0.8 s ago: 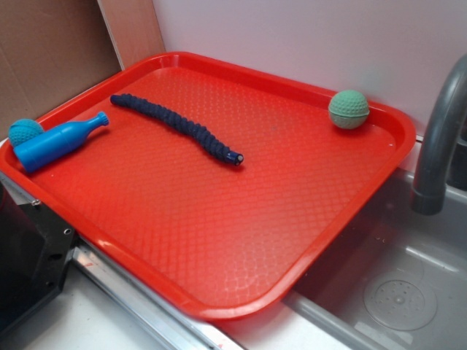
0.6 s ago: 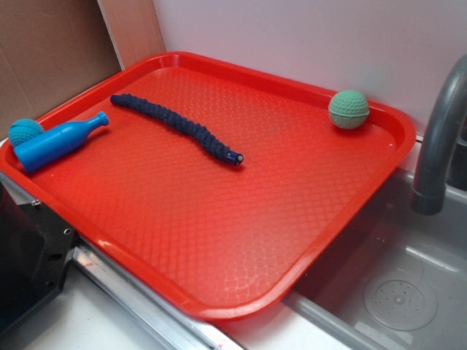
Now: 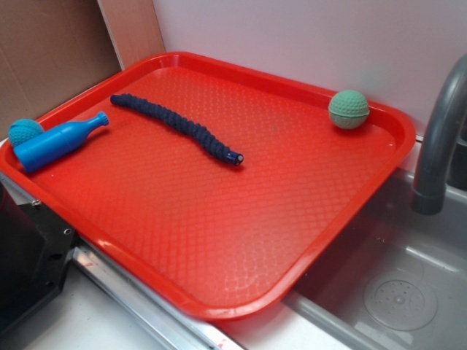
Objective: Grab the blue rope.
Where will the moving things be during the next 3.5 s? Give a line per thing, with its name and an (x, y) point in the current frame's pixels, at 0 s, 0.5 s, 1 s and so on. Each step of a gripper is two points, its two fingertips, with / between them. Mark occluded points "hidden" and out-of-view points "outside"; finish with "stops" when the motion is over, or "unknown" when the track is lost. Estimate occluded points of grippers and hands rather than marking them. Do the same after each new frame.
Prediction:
dark blue rope: (177, 122) (177, 122) (177, 122) (177, 122) (177, 122) (177, 126) (171, 105) (170, 61)
black robot gripper: outside (42, 41)/(125, 22) (112, 83)/(181, 59) (153, 124)/(216, 100) (157, 144)/(218, 122) (162, 142)/(203, 127) (151, 107)/(190, 102) (137, 45)/(177, 50)

